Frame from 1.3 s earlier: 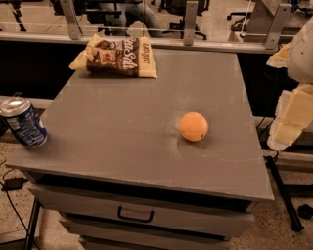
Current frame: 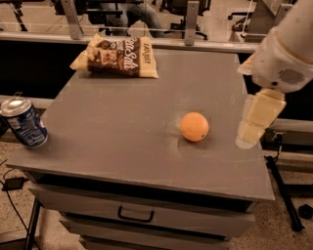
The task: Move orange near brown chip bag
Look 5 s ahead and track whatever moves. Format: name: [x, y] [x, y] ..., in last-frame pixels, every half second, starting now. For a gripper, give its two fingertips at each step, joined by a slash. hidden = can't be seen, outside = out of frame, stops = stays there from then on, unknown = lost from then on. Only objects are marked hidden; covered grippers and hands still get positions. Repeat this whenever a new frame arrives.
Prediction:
orange: [194, 126] [194, 126] [194, 126] [194, 126] [194, 126] [193, 127] [193, 128] [193, 129] [194, 125] [193, 105] [189, 86]
robot gripper: [244, 145]/[239, 70] [215, 148]/[216, 82] [198, 151]/[204, 91] [196, 150]/[201, 97] [194, 143]/[197, 109] [194, 141]/[196, 111] [195, 139]/[196, 114] [195, 140]/[197, 116] [195, 137]/[197, 113] [194, 117]/[197, 94] [190, 98]/[192, 75]

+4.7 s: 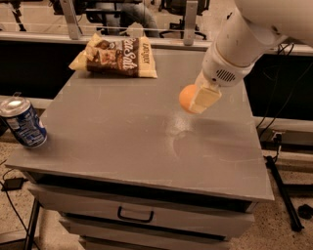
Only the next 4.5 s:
orange: [193, 99] [187, 80] [175, 66] [165, 57] [163, 62] [161, 67] [158, 70] [157, 72] stops
robot gripper: [194, 111]/[197, 87] [187, 92]/[189, 69] [176, 77]/[178, 55] [166, 68]/[168, 47] [164, 73]/[166, 52] [161, 78]/[163, 57] [157, 81]/[160, 60] [157, 85]/[162, 57] [156, 95]/[168, 45] [158, 95]/[171, 45]

